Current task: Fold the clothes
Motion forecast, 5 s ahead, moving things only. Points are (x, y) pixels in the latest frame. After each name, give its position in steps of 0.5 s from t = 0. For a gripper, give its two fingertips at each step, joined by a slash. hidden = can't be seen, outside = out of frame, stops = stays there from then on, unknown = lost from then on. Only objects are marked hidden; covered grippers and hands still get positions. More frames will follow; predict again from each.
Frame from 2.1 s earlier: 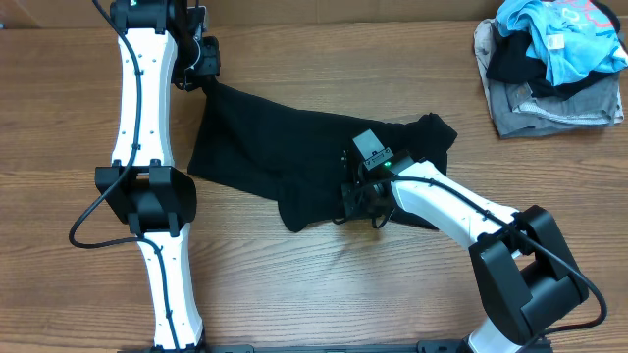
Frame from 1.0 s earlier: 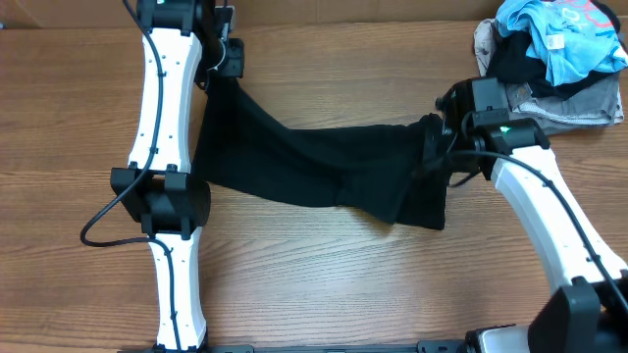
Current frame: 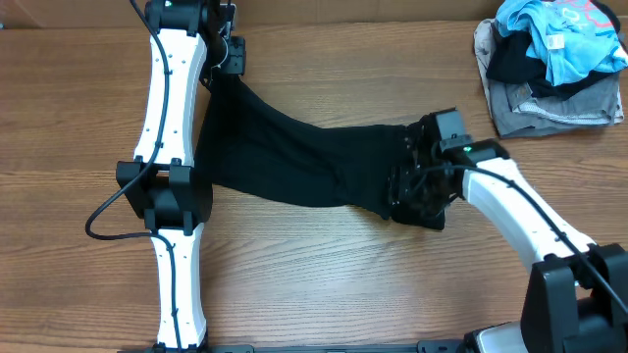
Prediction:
black t-shirt: (316, 161) (316, 161) (314, 155) (332, 93) (358, 127) (325, 109) (346, 32) (341, 54) (325, 77) (319, 109) (313, 164)
robot's left gripper: (230, 72)/(230, 72) (228, 76)/(228, 76) (221, 64)/(221, 64) outside outside outside outside (172, 25)/(172, 25) (181, 88)/(182, 88) (182, 130)/(182, 130) (178, 185)/(179, 185)
robot's right gripper: (384, 196)/(409, 200) (374, 201)/(384, 202) (400, 167)/(400, 167) (530, 74)/(530, 74) (598, 106)/(598, 106) (533, 37)/(533, 37) outside (478, 31)/(478, 31) (466, 106)/(466, 107) (466, 174)/(466, 174) (467, 230)/(467, 230)

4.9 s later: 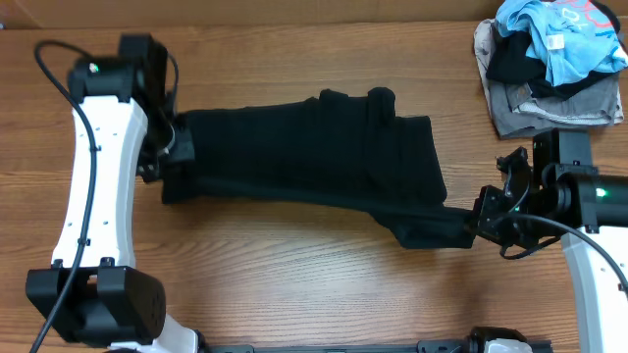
robot's left gripper: (174, 170)/(175, 170) (192, 218)/(193, 218) (195, 195)/(196, 195) (196, 191)/(197, 190) (173, 189)/(208, 178) (145, 95)/(192, 90) (166, 99)/(201, 101) (173, 109)/(204, 111) (186, 118)/(193, 119) (185, 120)/(185, 120) (173, 97)/(173, 97)
robot's right gripper: (469, 225)/(469, 225) (459, 222)/(460, 222) (448, 197)/(448, 198) (444, 191)/(444, 191) (439, 183)/(454, 188) (458, 120)/(479, 122) (432, 126)/(453, 125) (433, 125)/(453, 124) (434, 121)/(452, 120) (428, 122)/(443, 122) (430, 101)/(436, 102)

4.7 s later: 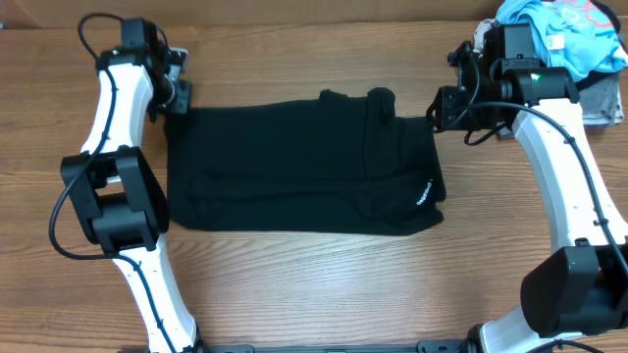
black t-shirt: (306, 167) (305, 165) (304, 164) (304, 166) (304, 173) (304, 173) (304, 173) (304, 172) (301, 174) (298, 178) (296, 178)
robot's left gripper: (177, 105)/(178, 105) (175, 100)/(175, 100) (187, 99)/(187, 99) stops
robot's right gripper: (429, 115)/(439, 115) (413, 89)/(434, 89) (379, 102)/(402, 100) (397, 126)/(397, 126) (388, 165)/(397, 164) (381, 105)/(409, 105) (376, 122)/(396, 123) (388, 110)/(388, 110) (337, 146)/(337, 146) (312, 167)/(330, 161) (332, 138)/(353, 135)

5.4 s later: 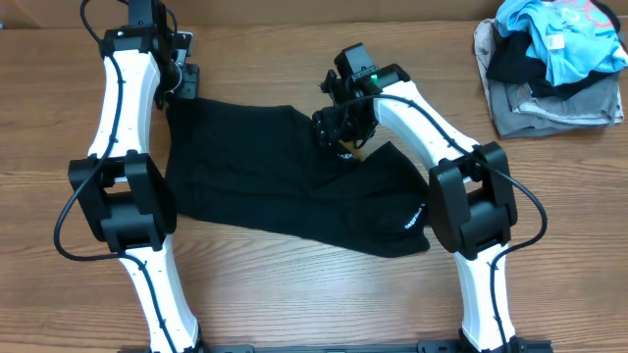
black t-shirt: (296, 178) (296, 178) (296, 178) (297, 175) (312, 143) (313, 140) (312, 160) (316, 166) stops
robot's left gripper: (186, 95)/(186, 95) (186, 94)/(186, 94) (186, 94)/(186, 94) (185, 91)/(186, 91) (184, 82)/(185, 82) (184, 83)/(185, 83) (177, 88)/(178, 88) (168, 112)/(198, 116) (165, 115)/(205, 118) (157, 123)/(197, 124) (172, 141)/(204, 141)
robot's right gripper: (315, 140)/(342, 135) (315, 137)/(335, 133) (317, 145)/(323, 144) (343, 100)/(344, 100) (392, 55)/(392, 55) (394, 61)/(394, 61) (388, 123)/(388, 123) (386, 152)/(406, 152) (384, 139)/(407, 139) (378, 130)/(406, 128) (384, 128)/(412, 126)

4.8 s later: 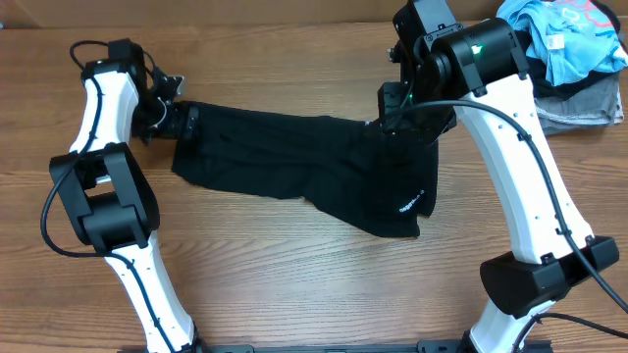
black t-shirt: (316, 166) (316, 166) (316, 166) (299, 165) (293, 166) (314, 169) (324, 170) stops
robot's left gripper: (166, 136)/(202, 137) (184, 141)/(213, 143) (200, 146)/(201, 146) (178, 138)/(179, 138) (178, 133)/(178, 133) (256, 130)/(256, 130) (268, 145)/(303, 160) (250, 135)/(274, 142) (266, 139)/(266, 140) (278, 144)/(278, 144) (297, 140)/(297, 140)
robot's right gripper: (383, 128)/(411, 127) (382, 125)/(414, 123) (381, 119)/(412, 118) (370, 140)/(371, 140) (364, 163)/(364, 163) (378, 142)/(381, 143) (385, 121)/(405, 125) (396, 124)/(421, 128) stops

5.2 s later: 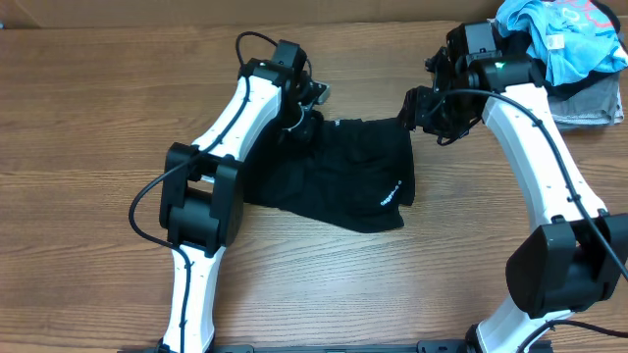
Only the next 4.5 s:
black t-shirt: (326, 171) (324, 171) (324, 171) (341, 174) (352, 176) (350, 176) (339, 181) (339, 181) (339, 181) (357, 173)
robot's left gripper: (314, 138)/(314, 138) (321, 106)/(321, 106) (261, 87)/(266, 88) (253, 91)/(258, 91) (213, 87)/(224, 88) (196, 81)/(209, 82) (193, 74)/(207, 74) stops
robot's right gripper: (399, 124)/(425, 130) (390, 158)/(425, 166) (386, 176)/(416, 183) (409, 185)/(409, 185) (455, 155)/(455, 155) (336, 149)/(336, 149) (268, 187)/(283, 181) (311, 168)/(318, 167) (339, 215)/(341, 215) (380, 190)/(386, 191)

